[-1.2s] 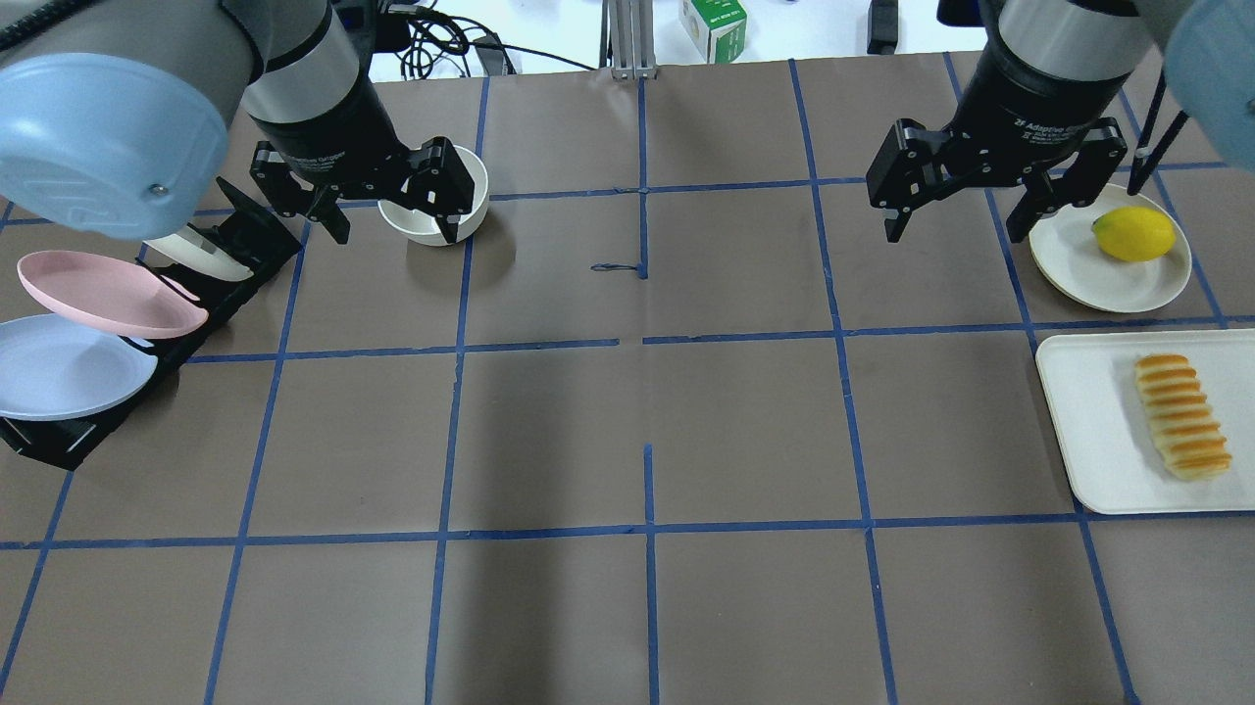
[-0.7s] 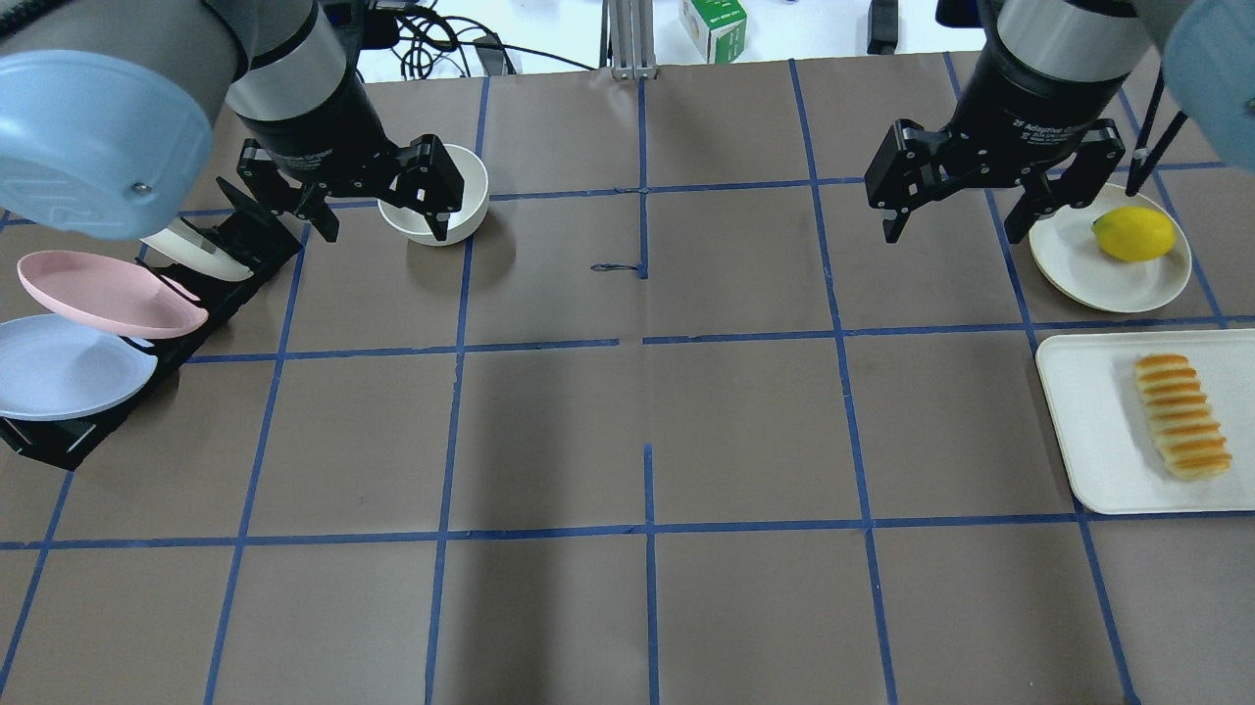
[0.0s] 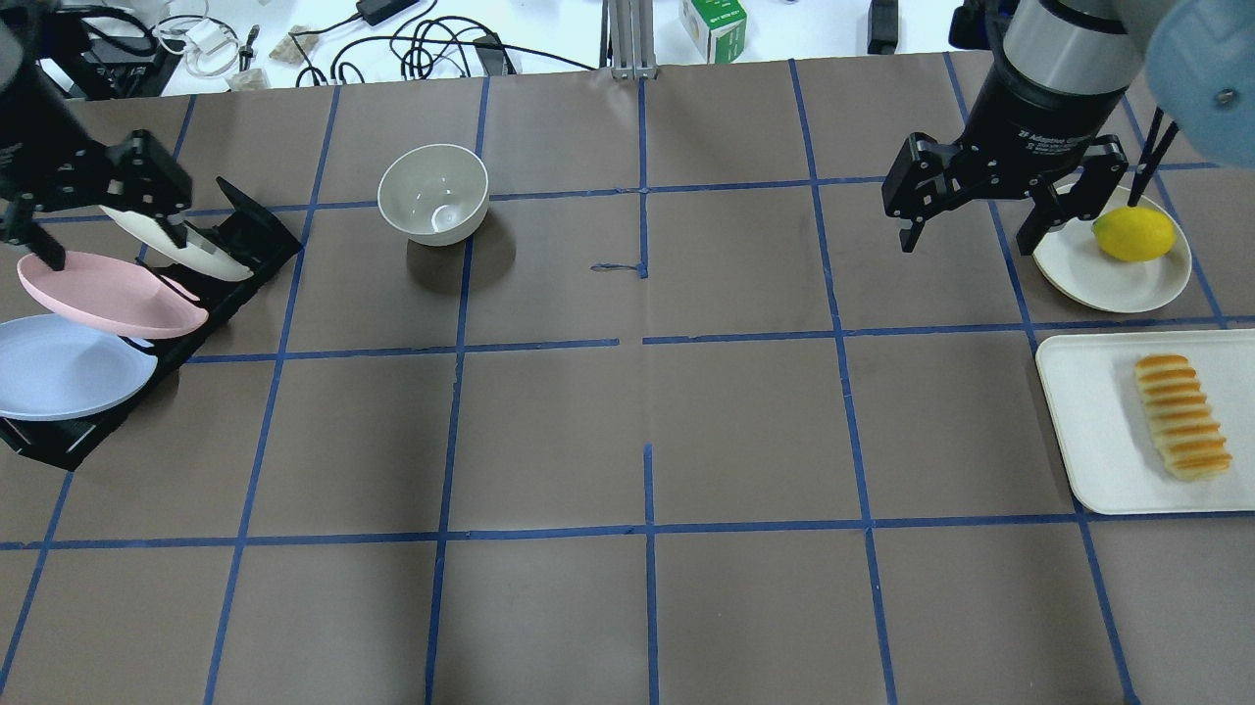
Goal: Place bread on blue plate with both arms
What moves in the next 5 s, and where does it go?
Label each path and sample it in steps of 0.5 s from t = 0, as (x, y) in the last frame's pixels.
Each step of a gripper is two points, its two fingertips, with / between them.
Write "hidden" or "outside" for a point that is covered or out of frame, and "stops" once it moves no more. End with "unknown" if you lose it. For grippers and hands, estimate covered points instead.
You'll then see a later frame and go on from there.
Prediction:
blue plate: (61, 366) (61, 366) (61, 366) (61, 366) (52, 365) (30, 365) (21, 391) (99, 406) (255, 347) (402, 324) (504, 332)
ridged golden bread: (1182, 415) (1182, 415) (1182, 415) (1182, 415) (1182, 415) (1182, 415) (1183, 416) (1191, 410) (1201, 377) (1167, 318) (1031, 308)
robot's left gripper: (53, 262)/(168, 240) outside outside outside outside outside outside outside (157, 378)/(157, 378) (314, 351)/(314, 351) (462, 336)/(462, 336)
robot's right gripper: (912, 245)/(1020, 249) (1049, 271)/(1154, 280) (1136, 320)/(1232, 321) (1168, 365)/outside (1164, 390)/(1250, 387) (1147, 409)/(1228, 407) (1138, 425)/(1215, 424) (1173, 426)/(1193, 426) (1191, 393)/(1208, 393) (1159, 328)/(1171, 328) (1044, 308)/(1057, 308)

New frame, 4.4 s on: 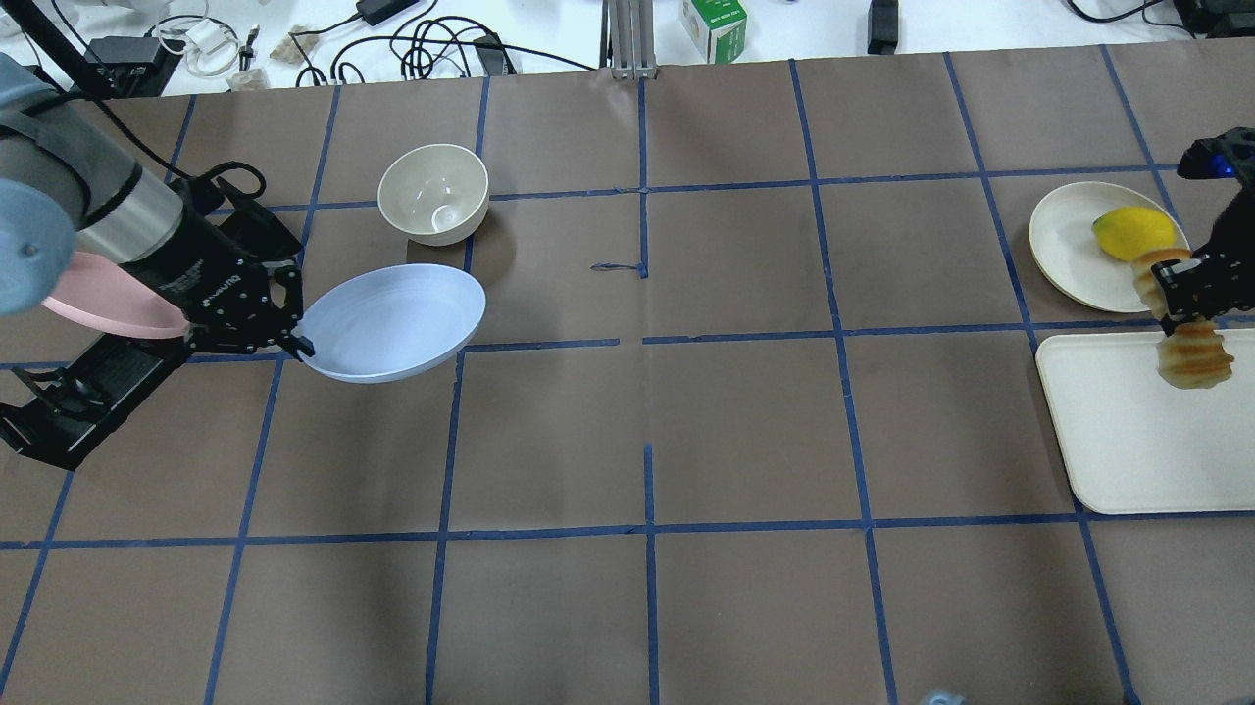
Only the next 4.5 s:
blue plate: (390, 323) (493, 331) (596, 339) (649, 346) stops
ridged golden bread: (1182, 319) (1046, 309) (909, 299) (788, 304) (688, 326) (653, 352) (642, 365) (635, 364) stops
robot's left gripper: (297, 353)/(297, 353) (447, 336)/(447, 336) (555, 357)/(555, 357) (579, 380)/(580, 380) (523, 353)/(562, 330) (416, 308)/(505, 281) (320, 267)/(422, 255) (304, 236)/(403, 228) stops
robot's right gripper: (1168, 334)/(1180, 334) (1059, 310)/(1072, 310) (903, 303)/(916, 303) (784, 315)/(795, 314) (682, 337)/(693, 337) (649, 360)/(658, 361) (634, 373)/(646, 374) (610, 355)/(674, 359) (666, 327)/(744, 329) (812, 294)/(906, 295)

